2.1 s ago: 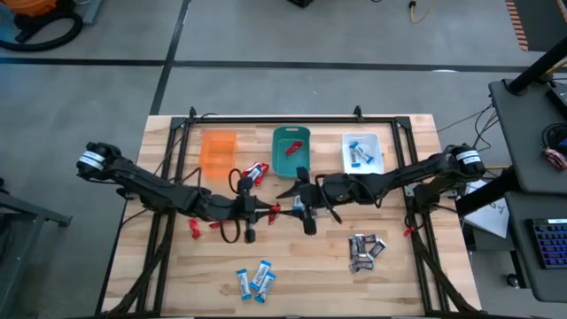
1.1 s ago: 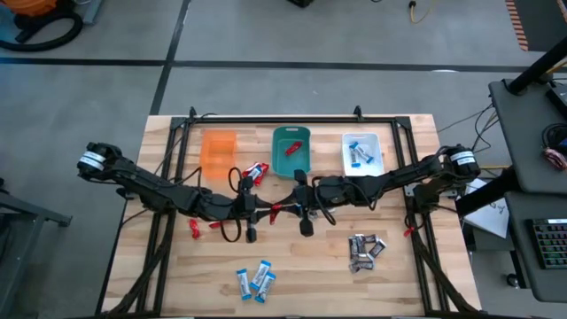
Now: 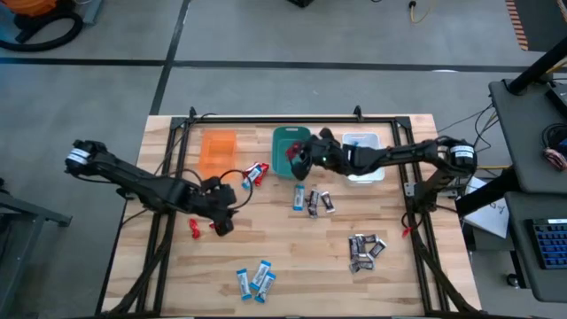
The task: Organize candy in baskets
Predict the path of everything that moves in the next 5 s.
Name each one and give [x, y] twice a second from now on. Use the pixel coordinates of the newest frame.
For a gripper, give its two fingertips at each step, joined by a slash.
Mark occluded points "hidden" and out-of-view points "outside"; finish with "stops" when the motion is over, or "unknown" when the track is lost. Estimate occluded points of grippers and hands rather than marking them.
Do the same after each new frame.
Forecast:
dark wrapped candy bar: [328, 202] [328, 202] [328, 202] [328, 202] [328, 202] [328, 202] hidden hidden hidden hidden [293, 205]
robot's left gripper: [234, 204]/[237, 211] [228, 214]/[230, 221] [226, 216]/[228, 223] [220, 214]/[224, 225] [215, 219]/[218, 231] [222, 216]/[225, 228] [232, 215]/[234, 228] [238, 212]/[240, 225] [258, 214]/[258, 228] [269, 203]/[269, 218] [280, 207]/[278, 222]
robot's right gripper: [295, 147]/[296, 147] [298, 146]/[299, 145] [296, 148]/[301, 143] [296, 149]/[301, 142] [299, 174]/[303, 167] [321, 197]/[326, 191] [327, 209]/[332, 203] [326, 209]/[330, 206] [329, 206]/[330, 206] [322, 203]/[322, 202] [297, 218]/[297, 217]

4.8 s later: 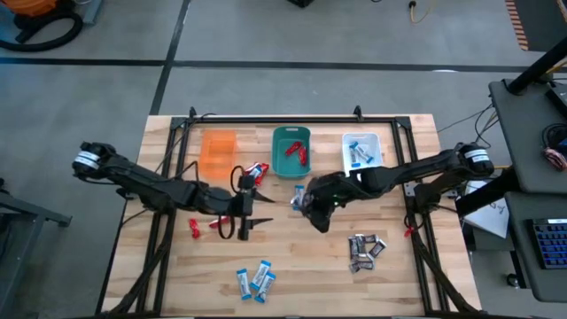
dark wrapped candy bar: [295, 201] [291, 212] [291, 213] [286, 211] hidden hidden hidden hidden hidden [219, 156] [219, 156]
robot's left gripper: [274, 203]/[273, 218] [288, 205]/[287, 220] [291, 214]/[290, 217] [286, 212]/[286, 212] [243, 171]/[243, 171] [219, 146]/[219, 146] [217, 149]/[217, 149] [216, 146]/[219, 150] [246, 156]/[248, 161] [261, 177]/[262, 183] [262, 178]/[263, 184]
robot's right gripper: [303, 212]/[304, 211] [297, 220]/[297, 219] [297, 220]/[297, 219] [298, 219]/[298, 212] [301, 212]/[301, 203] [300, 211]/[301, 202] [302, 211]/[303, 203] [309, 212]/[311, 204] [332, 221]/[336, 213] [360, 238]/[360, 228] [373, 247]/[374, 237]

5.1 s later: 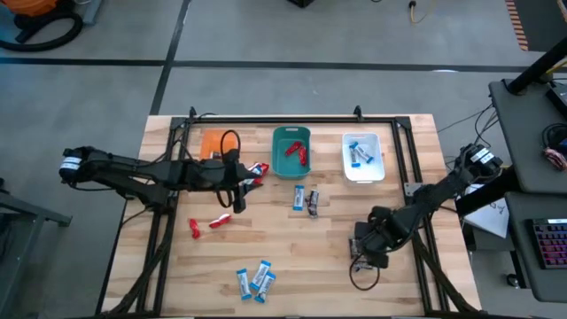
dark wrapped candy bar: hidden hidden hidden [332, 230] [322, 226] [306, 220] [304, 219] [304, 218] hidden hidden hidden
robot's left gripper: [262, 178]/[263, 184] [265, 179]/[266, 185] [270, 180]/[271, 186] [275, 197]/[274, 203] [287, 206]/[285, 213] [296, 215]/[293, 224] [305, 213]/[302, 223] [304, 218]/[303, 218] [290, 207]/[289, 207] [237, 157]/[237, 157] [217, 139]/[217, 139]
robot's right gripper: [372, 248]/[373, 238] [370, 246]/[371, 238] [369, 242]/[369, 239] [353, 236]/[354, 234] [315, 234]/[315, 232] [306, 226]/[306, 224] [305, 226]/[305, 223] [305, 226]/[305, 223] [304, 216]/[304, 212] [304, 209]/[304, 206] [304, 209]/[304, 206]

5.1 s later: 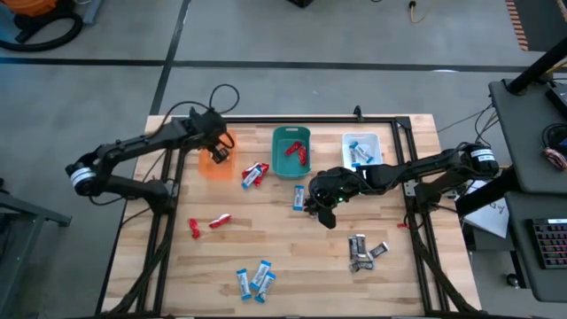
red and white wrapped candy: [220, 221] [220, 221] [220, 221] [220, 221] [220, 221] hidden hidden hidden hidden hidden [275, 181]
robot's left gripper: [216, 139]/[216, 139] [218, 142]/[218, 142] [217, 140]/[220, 144] [229, 154]/[232, 158] [241, 197]/[242, 202] [229, 222]/[230, 227] [220, 215]/[223, 226] [218, 215]/[220, 225] [220, 219]/[220, 221] [244, 212]/[244, 215] [283, 171]/[283, 173]

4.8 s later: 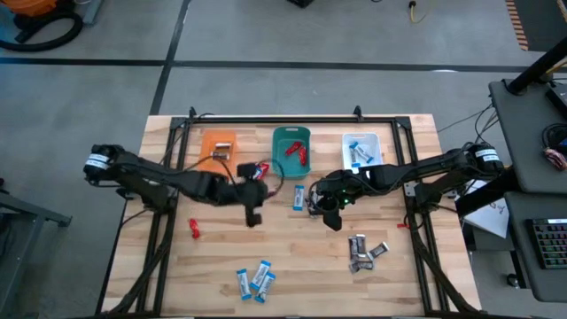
red and white wrapped candy: [268, 195] [287, 160] [287, 158] [291, 160] [290, 172] stops
robot's left gripper: [271, 191]/[271, 193] [288, 160]/[289, 162] [288, 158]/[288, 160] [288, 157]/[289, 162] [282, 160]/[284, 167] [252, 199]/[255, 205] [231, 216]/[234, 223] [231, 213]/[233, 220] [232, 206]/[234, 213] [222, 187]/[224, 193] [238, 188]/[239, 196]
robot's right gripper: [313, 213]/[313, 210] [312, 213]/[313, 209] [312, 213]/[313, 209] [312, 213]/[313, 209] [312, 213]/[313, 209] [312, 213]/[313, 209] [312, 213]/[312, 209] [312, 204]/[314, 203] [315, 202]/[316, 200] [313, 206]/[317, 202] [313, 203]/[322, 196]

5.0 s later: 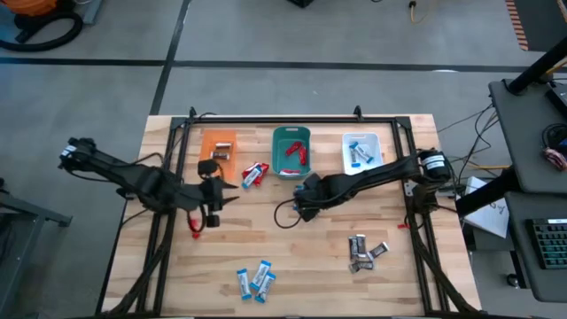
dark wrapped candy bar: hidden hidden hidden hidden [284, 205] [275, 206] [272, 207] [273, 207] [269, 187] hidden hidden
robot's left gripper: [238, 188]/[239, 196] [238, 189]/[239, 196] [240, 189]/[241, 197] [250, 206]/[250, 213] [259, 204]/[260, 211] [261, 203]/[261, 216] [272, 200]/[273, 213] [275, 205]/[275, 207] [266, 185]/[266, 186] [227, 147]/[227, 147] [215, 144]/[215, 144]
robot's right gripper: [313, 203]/[322, 196] [309, 205]/[318, 199] [312, 204]/[314, 202] [310, 203]/[311, 202] [287, 216]/[288, 215] [280, 209]/[280, 208] [279, 210]/[279, 209] [279, 211]/[279, 206] [282, 196]/[285, 187] [285, 176]/[289, 167] [286, 170]/[290, 161]

